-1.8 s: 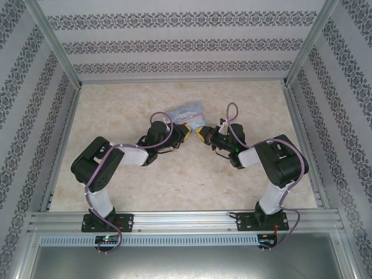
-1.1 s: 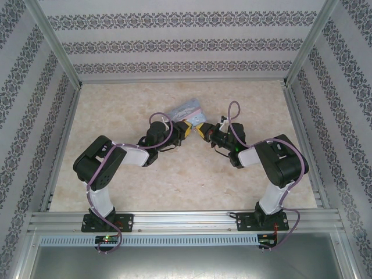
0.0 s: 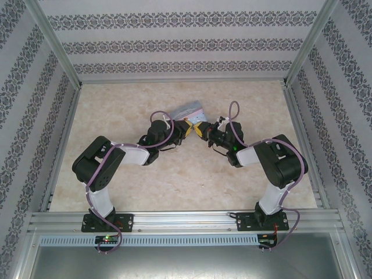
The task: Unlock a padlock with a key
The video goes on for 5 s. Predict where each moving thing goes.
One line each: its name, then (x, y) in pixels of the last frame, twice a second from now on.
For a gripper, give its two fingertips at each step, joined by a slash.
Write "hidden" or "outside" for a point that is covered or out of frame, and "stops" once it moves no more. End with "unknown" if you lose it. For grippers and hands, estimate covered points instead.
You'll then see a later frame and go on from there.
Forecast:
light blue cartoon tin box: (188, 117) (187, 118) (187, 120) (191, 126) (192, 128) stops
small blue padlock: (192, 127) (191, 128) (191, 132) (194, 142) (193, 144) (193, 145) stops
small silver key: (195, 128) (194, 130) (194, 135) (197, 146) (195, 148) (196, 151) hidden hidden hidden hidden (195, 154)
robot's left gripper: (193, 125)/(193, 125) (192, 127)/(193, 126) (191, 133)/(192, 132) (194, 141)/(194, 140) (193, 144)/(194, 144) (194, 144)/(195, 144) (195, 144)/(195, 144) (194, 144)/(195, 144) (195, 144)/(195, 143) (192, 147)/(194, 145) (183, 151)/(191, 146)
robot's right gripper: (195, 125)/(195, 125) (194, 127)/(194, 127) (192, 132)/(193, 135) (198, 138)/(200, 145) (199, 144)/(204, 148) (196, 152)/(204, 150) (196, 156)/(203, 153) (195, 149)/(199, 147) (193, 150)/(197, 148) (194, 149)/(203, 149) (192, 146)/(200, 149)

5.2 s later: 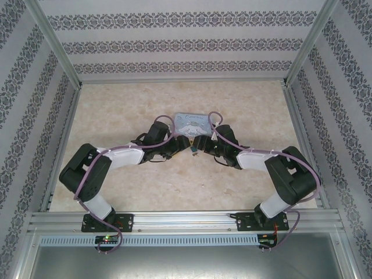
small blue padlock: (194, 148) (193, 144) (192, 144) (193, 144) (193, 144) (194, 144) (195, 144) (197, 143) (199, 142) (202, 139) (208, 136)
small silver key: (195, 154) (194, 152) (194, 151) (193, 151) (192, 151) (191, 151) (193, 151) (194, 151) (195, 150) (198, 147) (208, 143)
robot's left gripper: (181, 150)/(191, 144) (172, 138)/(186, 130) (165, 128)/(180, 121) (164, 128)/(180, 121) (164, 128)/(179, 121) (162, 127)/(179, 120) (166, 131)/(185, 130) (167, 133)/(186, 133) (169, 132)/(188, 133) stops
robot's right gripper: (194, 141)/(202, 143) (196, 137)/(202, 139) (195, 144)/(201, 145) (191, 144)/(196, 145) (192, 144)/(193, 145) (195, 145)/(195, 145) (197, 146)/(197, 146) (198, 146)/(198, 146) (201, 143)/(201, 144) (203, 139)/(203, 139) (210, 132)/(210, 132)

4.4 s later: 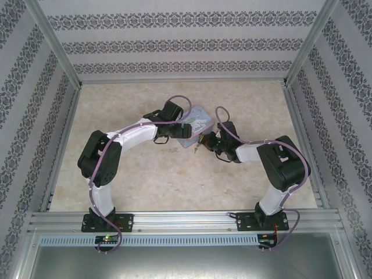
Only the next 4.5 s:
small blue padlock: (201, 140) (207, 137) (213, 134) (219, 131) stops
small silver key: (196, 148) (206, 144) (216, 139) (224, 135) stops
robot's left gripper: (169, 132)/(188, 132) (171, 132)/(189, 132) (171, 132)/(190, 133) (168, 133)/(187, 133) (146, 112)/(167, 111) (113, 121)/(136, 120) (103, 133)/(123, 131) (109, 132)/(129, 131) stops
robot's right gripper: (202, 140)/(203, 140) (208, 133)/(208, 133) (225, 132)/(226, 133) (241, 128)/(247, 138) (254, 113)/(266, 126) (266, 120)/(285, 130) (256, 123)/(276, 129) (246, 128)/(265, 131) (245, 125)/(265, 126) (242, 126)/(262, 127)

